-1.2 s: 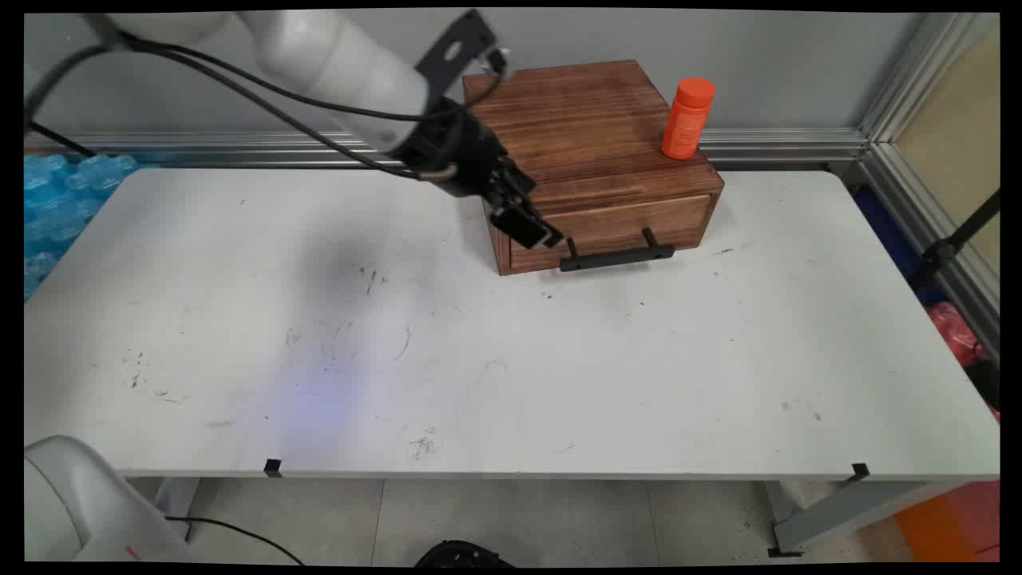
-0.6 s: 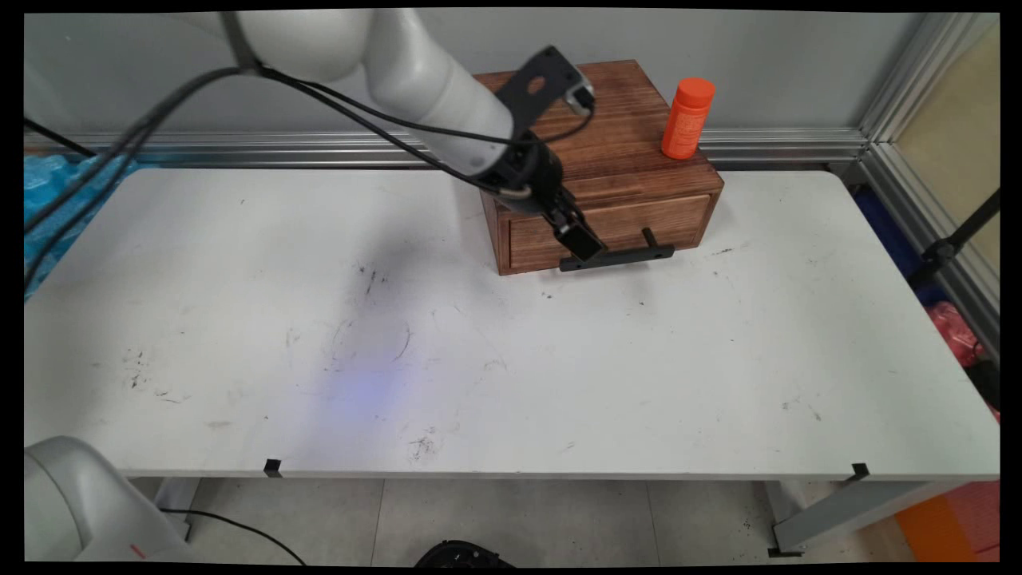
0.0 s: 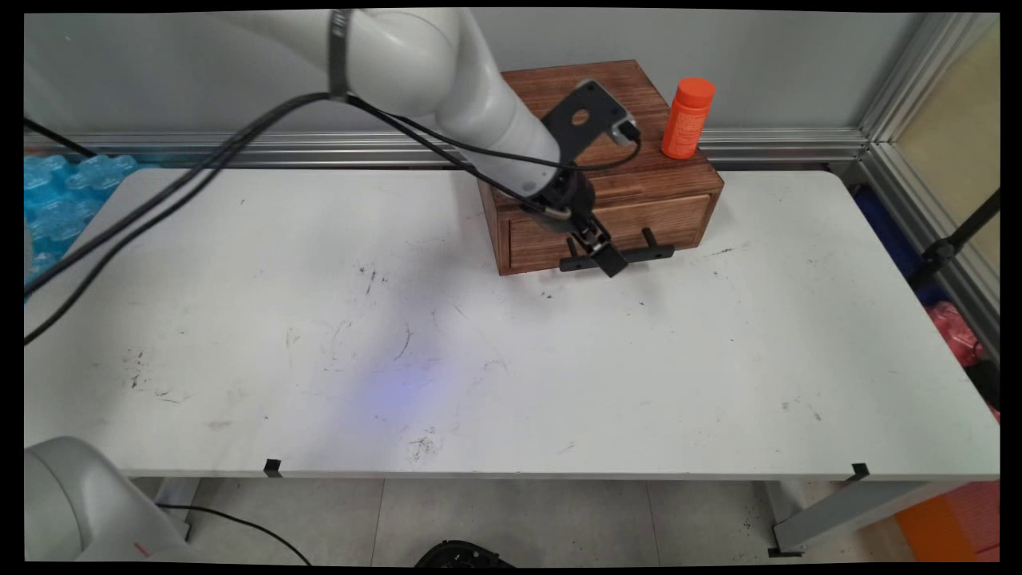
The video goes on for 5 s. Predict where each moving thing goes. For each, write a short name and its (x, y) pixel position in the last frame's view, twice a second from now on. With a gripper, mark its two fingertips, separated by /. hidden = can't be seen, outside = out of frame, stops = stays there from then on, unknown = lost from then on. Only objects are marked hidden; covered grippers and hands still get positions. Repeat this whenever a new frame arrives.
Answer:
wooden drawer with black handle: (608, 230) (608, 230) (608, 230) (608, 230) (610, 231) (613, 236) (620, 246) (627, 258) (633, 270) (639, 279) (645, 289)
small blue box: hidden hidden hidden hidden hidden hidden hidden hidden (616, 219) (623, 232) (631, 246)
yellow and black snack packet: hidden hidden hidden hidden hidden hidden hidden (643, 237) (652, 258) (661, 276) (670, 294)
black robot gripper: (616, 272)/(594, 249) (626, 283)/(602, 252) (630, 291)/(606, 254) (631, 300)/(608, 256) (628, 311)/(607, 259) (631, 328)/(611, 269) (638, 355)/(618, 289) (645, 386)/(624, 315) (653, 416)/(631, 339) (661, 445)/(638, 363) (671, 473)/(646, 386)

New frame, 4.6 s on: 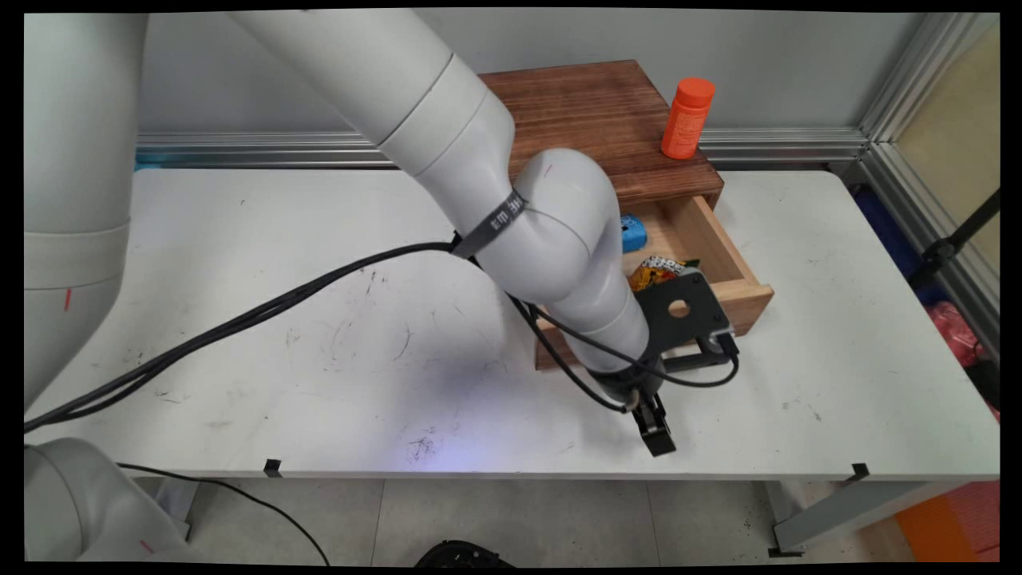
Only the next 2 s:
wooden drawer with black handle: (640, 281) (646, 291) (653, 300) (657, 307) (661, 313)
small blue box: (624, 235) (632, 249) (640, 264) (645, 272) (648, 280)
yellow and black snack packet: (663, 280) (671, 297) (680, 316) (685, 327) (690, 337)
black robot gripper: (663, 450)/(639, 367) (673, 479)/(648, 390) (685, 508)/(659, 414) (696, 524)/(669, 428) (706, 538)/(677, 441)

